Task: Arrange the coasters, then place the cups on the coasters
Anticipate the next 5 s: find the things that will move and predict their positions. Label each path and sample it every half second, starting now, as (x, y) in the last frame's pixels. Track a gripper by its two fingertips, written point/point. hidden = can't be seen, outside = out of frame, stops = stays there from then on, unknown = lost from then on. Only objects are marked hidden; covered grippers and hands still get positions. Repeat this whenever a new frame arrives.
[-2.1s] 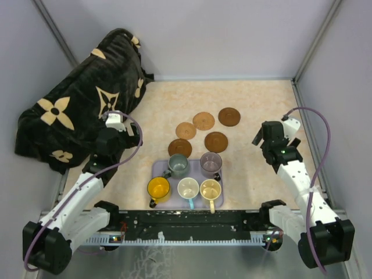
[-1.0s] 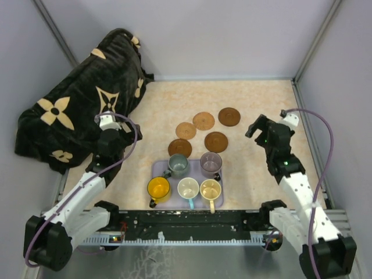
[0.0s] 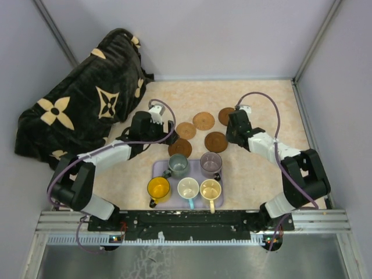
light woven coaster: (186, 131) (186, 131) (186, 131) (188, 130) (181, 129) (169, 127) (169, 127) (169, 127) (169, 127) (172, 124) (176, 119)
dark brown wooden coaster: (216, 142) (217, 141) (217, 141) (226, 139) (247, 136) (252, 134) (252, 134) (252, 133) (252, 132) (254, 124) (254, 120)
robot's left gripper: (164, 133)/(179, 137) (169, 138)/(183, 141) (172, 133)/(182, 135) (178, 130)/(179, 130) (170, 127)/(171, 127) (158, 123)/(161, 123) (160, 122)/(164, 122) (159, 127)/(164, 128) (162, 130)/(167, 130) (168, 123)/(172, 124) (173, 116)/(177, 117)
robot's right gripper: (228, 137)/(236, 138) (221, 140)/(230, 141) (223, 140)/(230, 140) (232, 139)/(238, 140) (256, 137)/(260, 139) (261, 130)/(264, 131) (262, 125)/(265, 126) (255, 135)/(257, 136) (251, 132)/(253, 133) (255, 121)/(256, 121) (254, 118)/(256, 118)

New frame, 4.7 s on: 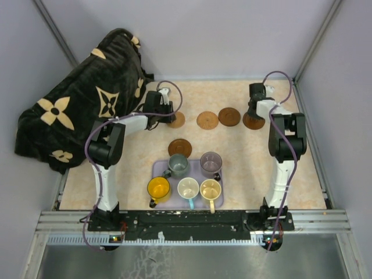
dark brown wooden coaster: (180, 148) (180, 148) (180, 148) (180, 148) (180, 148) (177, 145) (173, 141) (161, 140) (141, 136) (137, 132) (137, 130)
robot's left gripper: (171, 118)/(176, 118) (172, 117)/(176, 117) (169, 122)/(169, 122) (168, 135)/(168, 135) (175, 143)/(176, 144) (178, 142)/(180, 143) (172, 138)/(174, 139) (156, 140)/(158, 140) (140, 132)/(142, 131) (143, 121)/(147, 120) (133, 134)/(138, 133)
robot's right gripper: (255, 118)/(256, 118) (254, 114)/(256, 114) (222, 115)/(224, 115) (212, 121)/(214, 121) (203, 119)/(205, 119) (201, 118)/(204, 118) (204, 117)/(217, 116) (210, 117)/(227, 117) (218, 121)/(235, 122) (221, 125)/(238, 126) (225, 127)/(242, 128)

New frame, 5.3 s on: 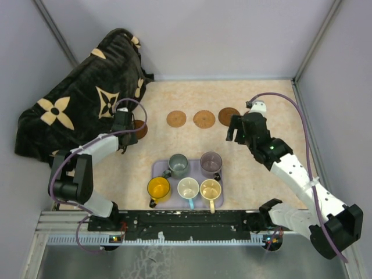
dark brown wooden coaster: (137, 130) (139, 128) (142, 125) (145, 123) (150, 120) stops
robot's left gripper: (127, 141)/(133, 140) (119, 144)/(124, 143) (125, 136)/(130, 134) (131, 129)/(136, 128) (135, 125)/(139, 124) (135, 127)/(140, 126) (144, 125)/(148, 125) (167, 115)/(171, 116) (173, 115)/(177, 115) (175, 120)/(179, 121) (175, 121)/(179, 122)
robot's right gripper: (229, 131)/(247, 132) (229, 131)/(247, 133) (227, 131)/(244, 133) (225, 131)/(243, 133) (226, 130)/(244, 132) (227, 130)/(246, 132) (229, 128)/(251, 131) (239, 131)/(260, 135) stops

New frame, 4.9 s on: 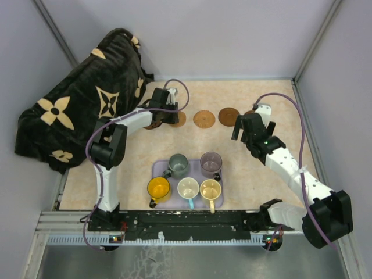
robot's left gripper: (175, 121)/(179, 121) (174, 122)/(178, 122) (175, 121)/(179, 122) (170, 118)/(175, 119) (158, 130)/(165, 131) (156, 133)/(163, 133) (154, 132)/(162, 132) (154, 132)/(162, 132) (153, 131)/(161, 131) (150, 130)/(160, 131) (143, 129)/(152, 129)
robot's right gripper: (239, 132)/(260, 137) (239, 132)/(260, 137) (235, 127)/(251, 130) (222, 115)/(224, 115) (211, 114)/(211, 114) (206, 120)/(207, 120) (203, 120)/(203, 120) (203, 120)/(203, 120) (207, 108)/(207, 108) (207, 114)/(208, 114) (210, 117)/(210, 117)

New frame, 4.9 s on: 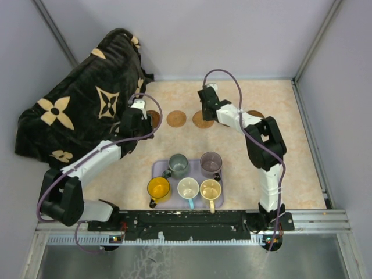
robot's right gripper: (209, 117)/(209, 117) (210, 122)/(210, 122) (209, 122)/(209, 122) (209, 111)/(210, 111) (247, 123)/(247, 123) (247, 129)/(247, 129) (246, 133)/(247, 133) (251, 129)/(251, 129) (252, 128)/(253, 129) (254, 128)/(255, 128) (256, 133)/(256, 133)

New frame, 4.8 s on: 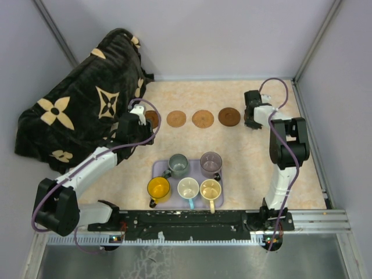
robot's left gripper: (144, 135)/(154, 135) (142, 132)/(153, 132) (134, 134)/(153, 134) (132, 142)/(151, 142) (134, 150)/(152, 150) (143, 156)/(160, 157) stops
robot's right gripper: (254, 128)/(255, 128) (259, 121)/(270, 125) (265, 124)/(285, 132) (254, 141)/(276, 148) (243, 154)/(262, 159) (223, 170)/(238, 170) (217, 170)/(226, 170) (214, 175)/(223, 174) (214, 178)/(223, 177) stops

